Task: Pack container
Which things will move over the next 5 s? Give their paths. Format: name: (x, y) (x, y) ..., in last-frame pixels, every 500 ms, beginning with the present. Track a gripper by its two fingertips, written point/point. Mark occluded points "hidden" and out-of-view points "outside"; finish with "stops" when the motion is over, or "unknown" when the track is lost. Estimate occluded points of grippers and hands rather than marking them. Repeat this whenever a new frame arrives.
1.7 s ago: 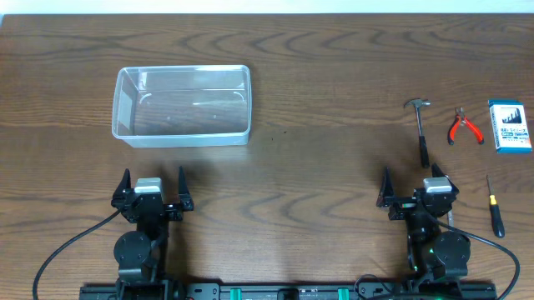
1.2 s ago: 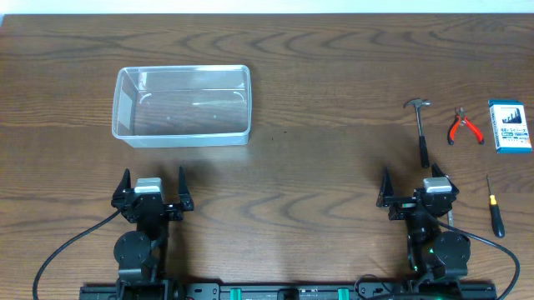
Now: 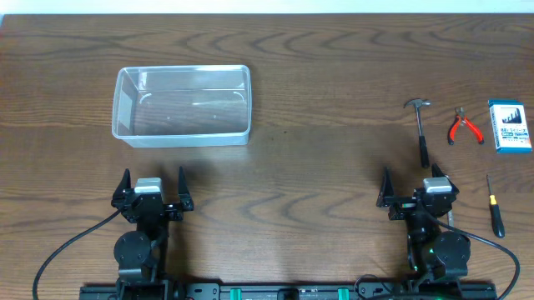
robot's left gripper: (132, 169)/(179, 168) (132, 169)/(179, 168) (132, 169)/(179, 168) (133, 170)/(179, 168) (145, 177)/(183, 168) (135, 162)/(182, 159) (137, 132)/(184, 132) (133, 124)/(182, 126) (132, 125)/(181, 126) (131, 134)/(180, 134) (126, 147)/(175, 145)
robot's right gripper: (385, 167)/(431, 164) (385, 167)/(431, 164) (386, 167)/(431, 164) (386, 167)/(431, 164) (384, 167)/(429, 164) (384, 165)/(426, 163) (355, 182)/(387, 167) (356, 176)/(393, 149) (339, 127)/(375, 115) (294, 131)/(341, 117) (261, 110)/(304, 95)

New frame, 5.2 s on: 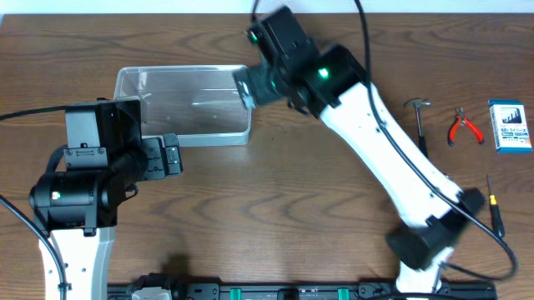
clear plastic container: (182, 106) (182, 106) (182, 106) (184, 105) (195, 104) (222, 106) (277, 111) (315, 112) (312, 133) (321, 137) (325, 137)
robot's left gripper: (126, 147)/(175, 146) (127, 157)/(176, 155) (128, 163)/(177, 162) stops
robot's right gripper: (240, 81)/(283, 66) (232, 97)/(270, 87) (235, 98)/(273, 93) (249, 96)/(282, 96) (260, 96)/(272, 96) (285, 94)/(286, 94) (340, 91)/(340, 91) (377, 91)/(378, 91) (377, 115)/(377, 115) (385, 127)/(386, 127) (382, 133)/(382, 133)

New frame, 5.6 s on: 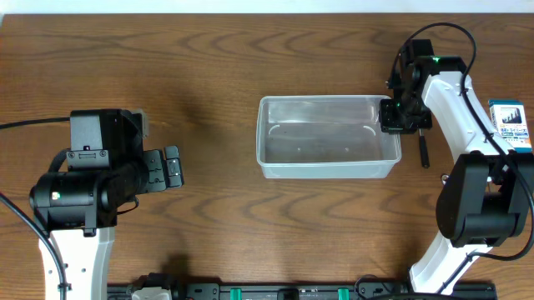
robot's right gripper: (392, 131)/(393, 131) (388, 133)/(398, 132) (382, 132)/(403, 131) (388, 97)/(431, 98) (416, 95)/(461, 97) (372, 101)/(411, 88) (371, 133)/(408, 122) (379, 132)/(406, 127) (394, 131)/(405, 130) (397, 133)/(404, 132) (398, 134)/(403, 134)

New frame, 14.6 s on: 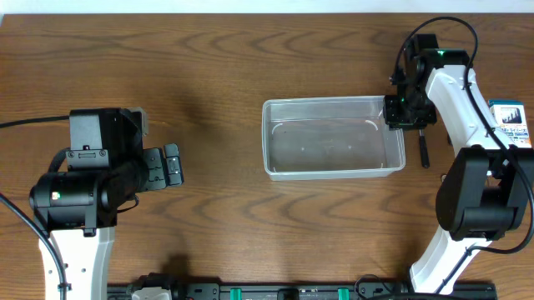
robot's right gripper: (392, 127)/(402, 128) (393, 127)/(401, 128) (393, 127)/(400, 128) (392, 126)/(402, 128) (388, 99)/(427, 102) (420, 97)/(465, 93) (430, 82)/(476, 77) (420, 97)/(461, 95) (422, 109)/(460, 109) (420, 108)/(458, 108) (409, 117)/(446, 117)

